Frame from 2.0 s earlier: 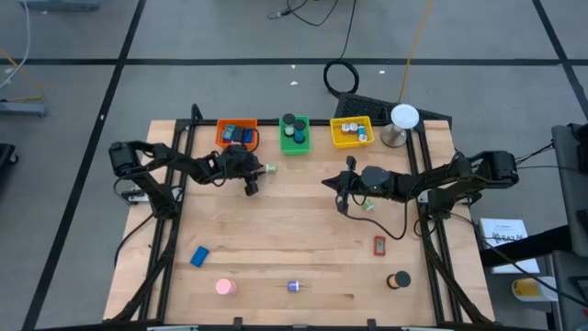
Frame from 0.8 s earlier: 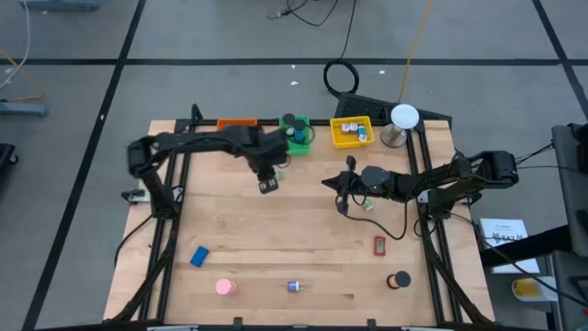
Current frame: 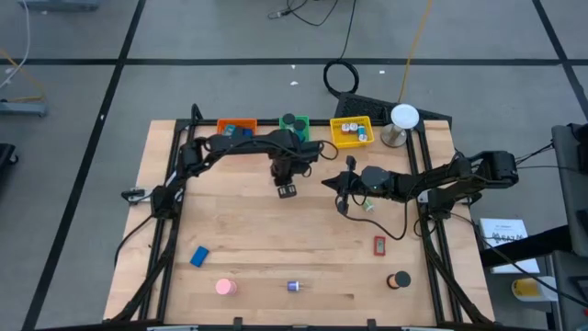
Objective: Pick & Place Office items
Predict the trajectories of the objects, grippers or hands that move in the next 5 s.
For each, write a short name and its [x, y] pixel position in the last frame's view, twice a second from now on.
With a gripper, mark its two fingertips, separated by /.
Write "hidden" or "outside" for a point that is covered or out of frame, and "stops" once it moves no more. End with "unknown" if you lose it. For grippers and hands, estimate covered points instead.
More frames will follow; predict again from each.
green thread spool: hidden hidden hidden hidden hidden hidden [278, 185] [284, 190] [282, 194] [284, 196] [292, 199]
robot's left gripper: [277, 184]/[277, 186] [269, 185]/[270, 187] [269, 184]/[270, 187] [269, 185]/[270, 188] [269, 173]/[271, 180] [266, 184]/[267, 185] [272, 185]/[272, 185] [277, 181]/[277, 181] [274, 194]/[274, 194] [270, 191]/[270, 191] [287, 197]/[287, 198]

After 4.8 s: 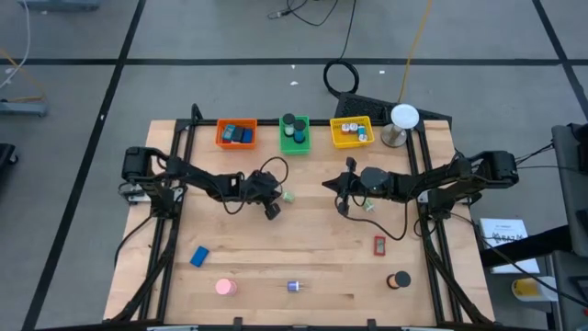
green thread spool: [288, 197] [297, 201] [298, 201] [300, 200] [300, 200] [288, 194] hidden hidden hidden hidden [270, 188]
robot's left gripper: [281, 194]/[281, 194] [284, 194]/[286, 199] [290, 194]/[292, 206] [292, 196]/[292, 201] [293, 197]/[293, 199] [278, 190]/[279, 193] [275, 186]/[275, 188] [268, 187]/[269, 190] [263, 186]/[265, 189] [261, 176]/[263, 182] [257, 182]/[257, 183]

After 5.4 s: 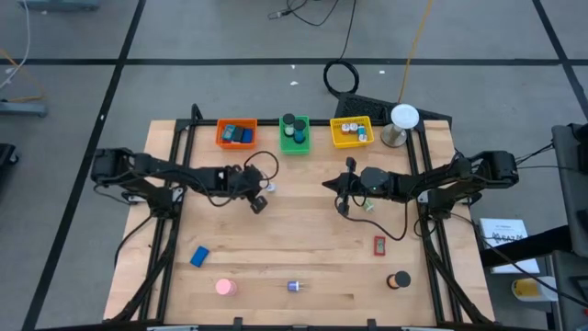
green thread spool: [270, 188] [277, 187] [289, 187] [301, 187] [313, 189] [315, 189] [315, 189] hidden hidden hidden hidden
robot's left gripper: [262, 188]/[262, 188] [273, 187]/[273, 187] [282, 183]/[282, 184] [295, 185]/[295, 185] [310, 187]/[310, 187] [307, 195]/[307, 195] [293, 186]/[293, 187] stops
robot's right gripper: [322, 183]/[322, 183] [321, 184]/[321, 184] [321, 184]/[321, 184] [321, 184]/[321, 184] [321, 184]/[321, 184] [321, 184]/[321, 184] [322, 180]/[322, 180] [323, 184]/[328, 180] [309, 192]/[317, 181] stops

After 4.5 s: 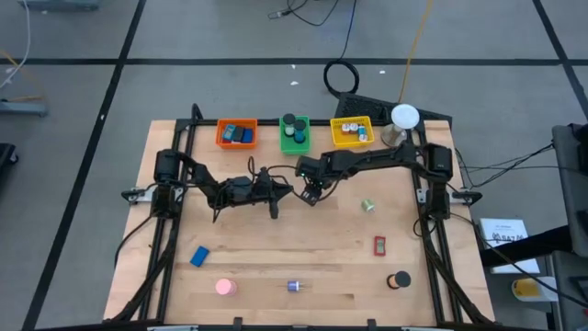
robot's right gripper: [310, 191]/[317, 182] [311, 193]/[316, 186] [328, 165]/[333, 159] [351, 133]/[357, 128] [348, 136]/[352, 132] [351, 140]/[356, 135] [351, 142]/[356, 136] [351, 139]/[358, 132] [356, 140]/[358, 137] [348, 154]/[348, 153] [340, 143]/[340, 143]

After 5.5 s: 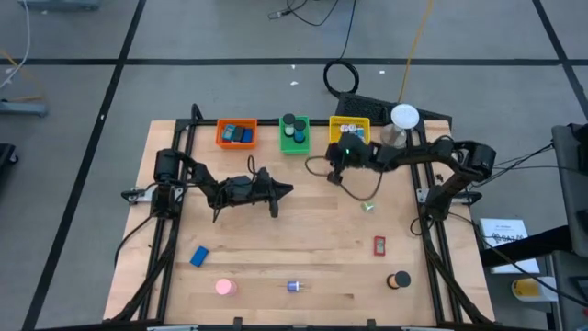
robot's left gripper: [293, 187]/[294, 188] [293, 189]/[294, 189] [293, 189]/[294, 191] [293, 189]/[294, 191] [293, 189]/[294, 191] [294, 189]/[294, 190] [294, 189]/[294, 190] [294, 189]/[294, 190] [294, 189]/[294, 190] [294, 191]/[294, 192] [276, 184]/[276, 184]
robot's right gripper: [324, 156]/[324, 156] [315, 182]/[315, 182] [345, 191]/[345, 191] [360, 202]/[360, 202] [382, 241]/[382, 241] [405, 284]/[414, 279] [402, 282]/[423, 272] [396, 286]/[415, 275] [402, 285]/[412, 278] [374, 246]/[383, 236] [329, 197]/[331, 186]

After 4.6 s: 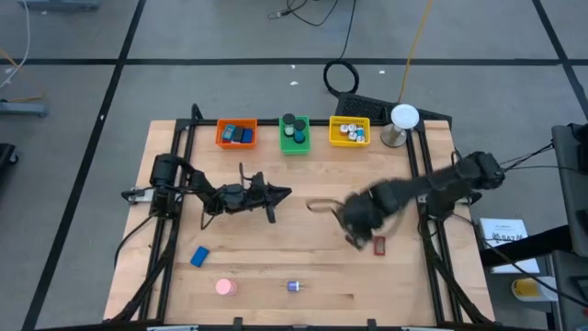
orange bottle with black cap: hidden hidden hidden hidden hidden hidden [295, 173] [295, 160] [298, 140] stops
robot's left gripper: [291, 190]/[292, 191] [275, 184]/[275, 184] stops
robot's right gripper: [365, 233]/[373, 224] [319, 190]/[320, 180] [304, 180]/[302, 169] [300, 170]/[299, 153] [300, 171]/[303, 162] [293, 176]/[299, 160] [291, 174]/[295, 161] [291, 171]/[295, 160] [294, 138]/[300, 128] stops

